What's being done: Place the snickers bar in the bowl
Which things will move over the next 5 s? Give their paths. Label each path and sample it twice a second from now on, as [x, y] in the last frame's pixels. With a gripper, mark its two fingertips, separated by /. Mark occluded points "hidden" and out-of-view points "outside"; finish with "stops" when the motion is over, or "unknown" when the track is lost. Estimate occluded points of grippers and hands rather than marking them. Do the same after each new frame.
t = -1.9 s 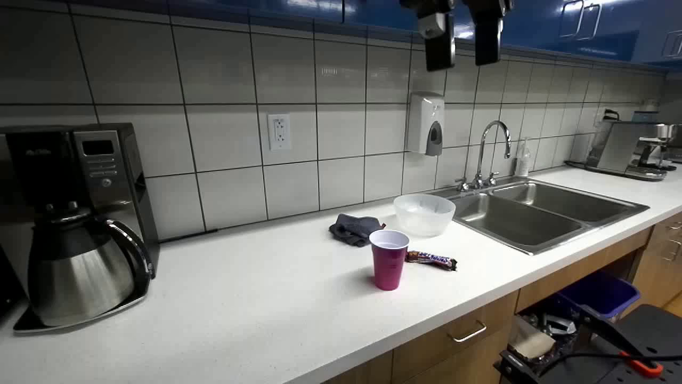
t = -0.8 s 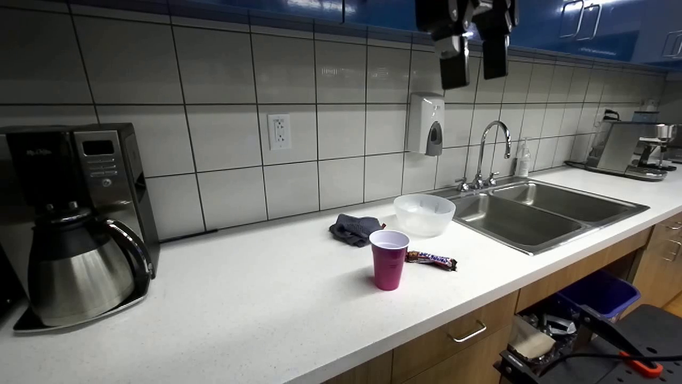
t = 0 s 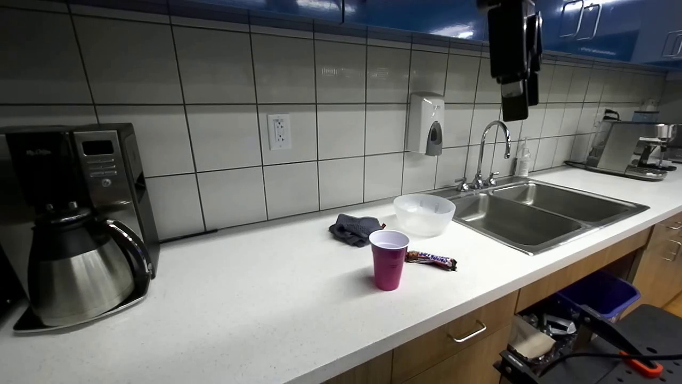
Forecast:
gripper: [523, 106]/[515, 119] [511, 127]/[504, 140] [510, 142]/[503, 154] [519, 154]/[513, 166] [520, 156]/[515, 168] [503, 160]/[497, 174] [494, 182]/[487, 198] [492, 201]/[485, 218] [486, 210]/[477, 227] [485, 210]/[476, 227] [468, 204]/[455, 221]

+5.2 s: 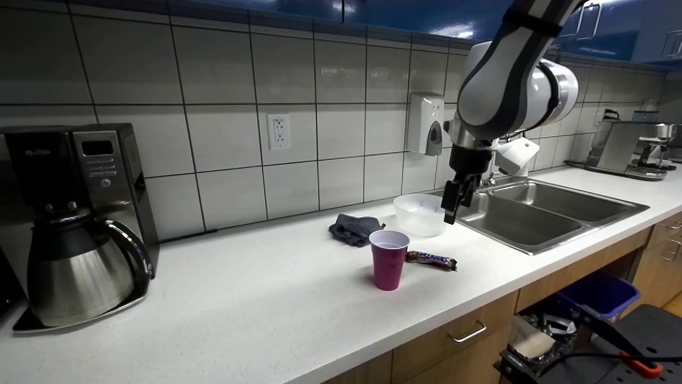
snickers bar: [432, 260] [432, 260] [432, 260] [432, 260] [432, 260] [432, 260] [432, 260] [432, 261] [430, 257] [421, 234] [415, 214]
gripper: [463, 206]/[450, 223] [457, 213]/[448, 229] [452, 220]/[447, 236] [444, 231]/[442, 247] [445, 239]/[444, 254] [443, 246]/[443, 262] [439, 252]/[440, 268] [443, 262]/[443, 269] [442, 260]/[442, 264] [432, 236]/[432, 240] [426, 216]/[426, 221]

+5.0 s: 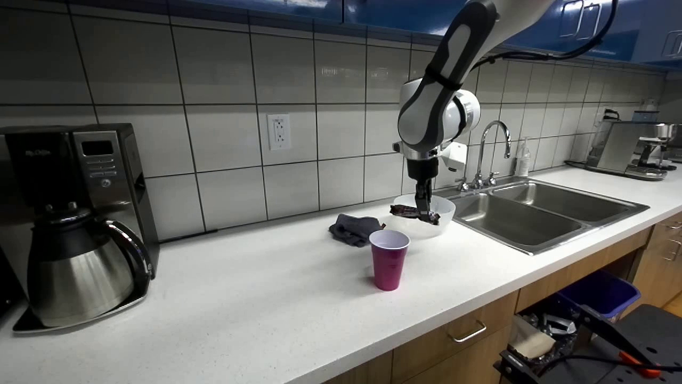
snickers bar: [415, 214] [419, 197] [422, 192] [426, 188] [428, 191] [426, 201] [425, 208] [424, 215] [424, 221] stops
gripper: [426, 216]/[426, 221] [430, 200]/[428, 204] [437, 189]/[433, 193] [437, 191]/[433, 195] [439, 196]/[433, 199] [436, 207]/[430, 210] [438, 210]/[427, 215] [441, 199]/[420, 208] [442, 195]/[420, 203] [448, 189]/[426, 198] [460, 186]/[435, 194]

